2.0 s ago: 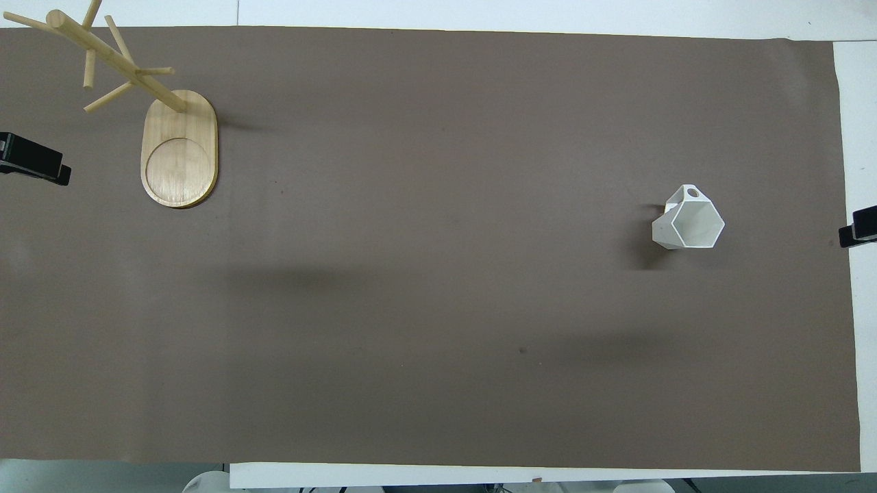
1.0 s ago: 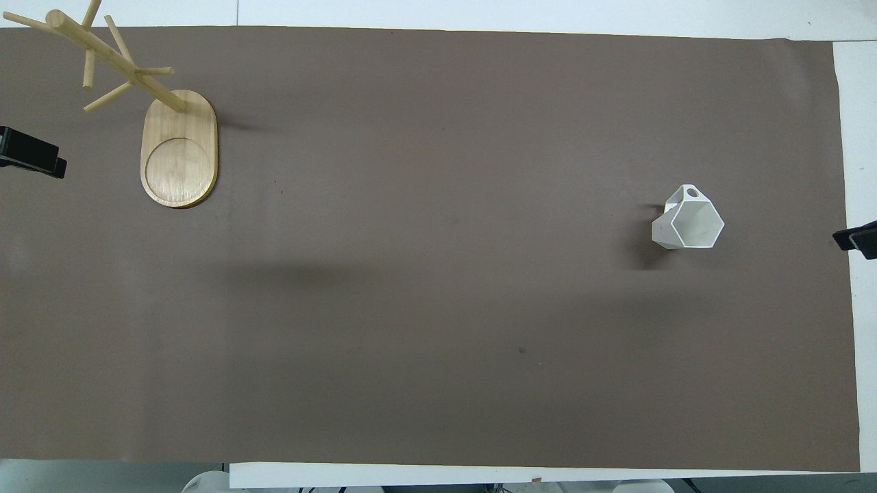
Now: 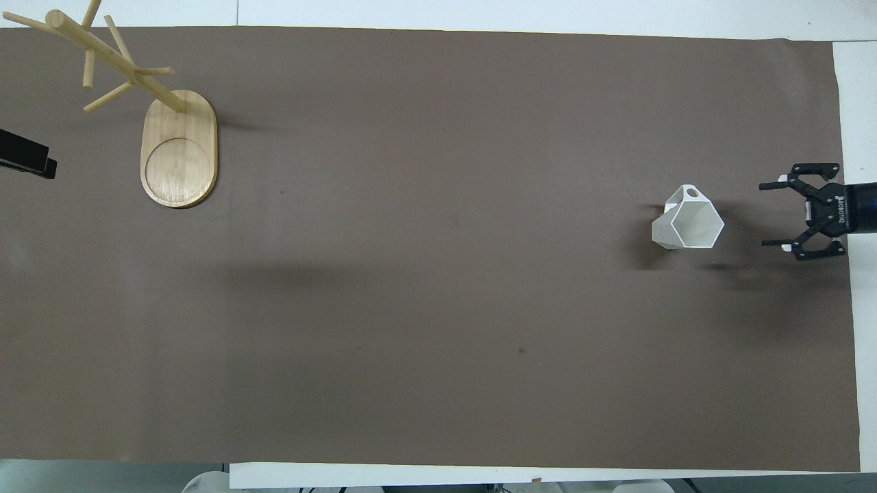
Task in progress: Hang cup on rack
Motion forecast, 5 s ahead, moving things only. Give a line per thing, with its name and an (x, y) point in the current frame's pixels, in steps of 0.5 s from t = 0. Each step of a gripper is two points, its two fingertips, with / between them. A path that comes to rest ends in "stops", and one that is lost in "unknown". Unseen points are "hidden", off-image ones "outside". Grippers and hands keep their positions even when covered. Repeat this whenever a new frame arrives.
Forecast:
white hexagonal cup: (688, 219) (688, 219) (688, 219) (687, 219) (686, 220) (681, 221) (637, 188) (499, 166) (414, 171) stops
robot's left gripper: (43, 168)/outside (43, 168)/outside (43, 168)/outside (43, 168)/outside (43, 168)/outside (45, 168)/outside (48, 165)/outside (175, 141)/(104, 164) (309, 145)/(254, 184) (364, 158)/(313, 199) (397, 172)/(353, 207)
robot's right gripper: (758, 189)/(761, 241) (715, 194)/(717, 243) (697, 206)/(700, 254) (680, 201)/(684, 250) (669, 206)/(674, 254) (655, 215)/(660, 254) (615, 183)/(620, 223) (468, 155)/(470, 198) (400, 166)/(400, 209) stops

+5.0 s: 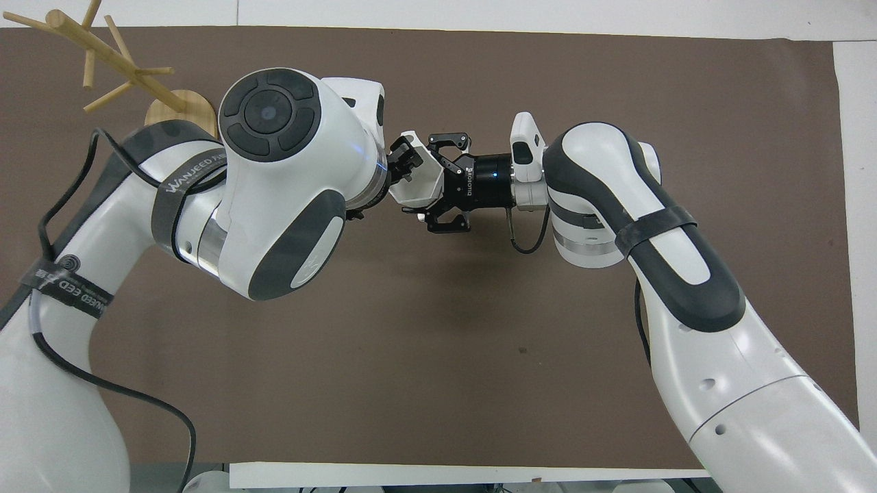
white hexagonal cup: (412, 171) (412, 171) (416, 169) (388, 147) (322, 86) (271, 113) (235, 112) (211, 102) (193, 95) (181, 92) (175, 91)
robot's left gripper: (399, 174)/(356, 208) (392, 188)/(386, 193) (391, 187)/(389, 188) (378, 174)/(376, 176) (299, 107)/(297, 109) (250, 139)/(249, 141) (219, 135)/(218, 137) (193, 125)/(192, 127) (175, 118)/(174, 119) (169, 115)/(165, 126) (134, 97)/(117, 147)
robot's right gripper: (402, 165)/(401, 208) (401, 164)/(401, 208) (406, 158)/(404, 206) (458, 134)/(455, 190) (600, 140)/(605, 196) (730, 143)/(724, 203) (824, 176)/(791, 229) outside/(826, 233) outside/(821, 231) stops

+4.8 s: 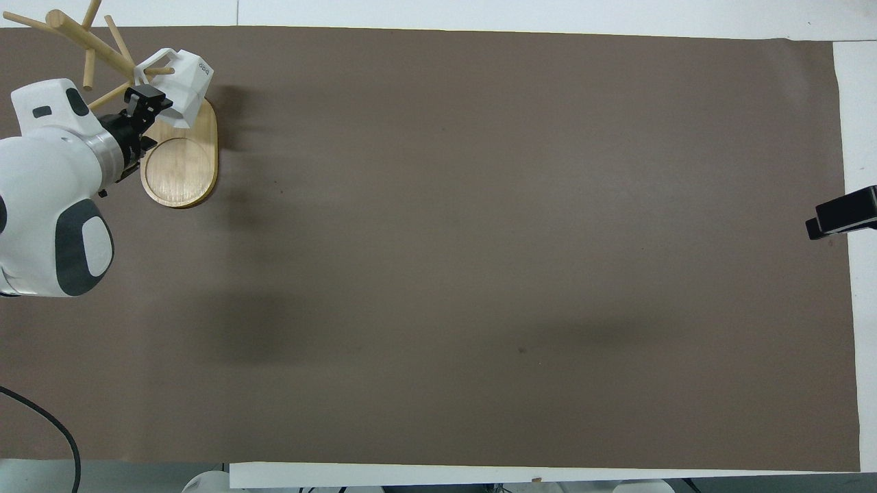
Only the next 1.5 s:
robot's left gripper: (161, 102)/(149, 135) (92, 118)/(66, 169) (41, 164)/outside (37, 177)/outside

